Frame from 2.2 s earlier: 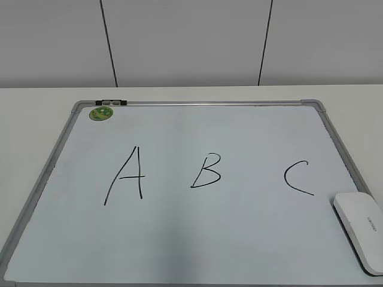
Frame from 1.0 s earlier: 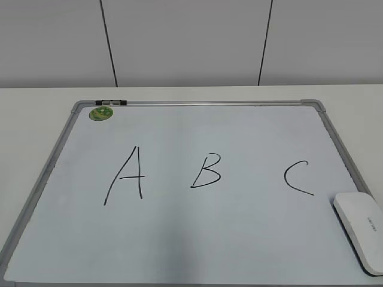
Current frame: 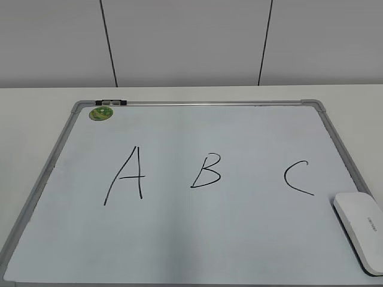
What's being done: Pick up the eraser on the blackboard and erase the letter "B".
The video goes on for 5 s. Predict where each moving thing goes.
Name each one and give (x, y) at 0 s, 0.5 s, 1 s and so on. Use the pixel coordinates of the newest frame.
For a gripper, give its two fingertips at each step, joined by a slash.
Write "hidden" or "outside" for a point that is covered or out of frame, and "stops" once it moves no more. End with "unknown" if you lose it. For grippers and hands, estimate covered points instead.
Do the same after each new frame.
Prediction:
robot's left gripper: outside outside outside/(17, 99) (25, 142)/(52, 140) (46, 140)/(65, 137) (52, 152)/(70, 149) (53, 147)/(71, 145) (54, 151)/(72, 149) (56, 154)/(73, 152) (59, 157)/(73, 155) (67, 157)/(69, 156)

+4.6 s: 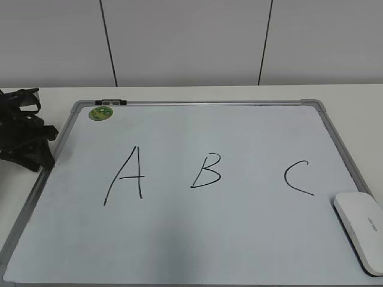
white eraser: (367, 232) (367, 232) (367, 232) (367, 232) (367, 232) (367, 232) (367, 232) (367, 232) (367, 232) (367, 232) (355, 213)
robot's left gripper: (60, 157)/(72, 156) (67, 156)/(69, 156) stops
robot's right gripper: outside outside outside outside outside outside (382, 210)/outside (361, 229)/outside (351, 228)/outside (348, 238)/outside (351, 237)/outside

